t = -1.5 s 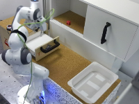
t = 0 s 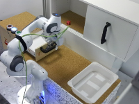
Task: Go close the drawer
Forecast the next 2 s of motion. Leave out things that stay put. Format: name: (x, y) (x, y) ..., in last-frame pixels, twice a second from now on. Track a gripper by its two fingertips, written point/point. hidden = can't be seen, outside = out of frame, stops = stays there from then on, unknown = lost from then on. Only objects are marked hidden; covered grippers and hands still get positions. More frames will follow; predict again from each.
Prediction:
gripper: (57, 46)/(52, 41) (58, 48)/(54, 43) (58, 52)/(54, 47) (58, 51)/(55, 49) (57, 48)/(57, 48)

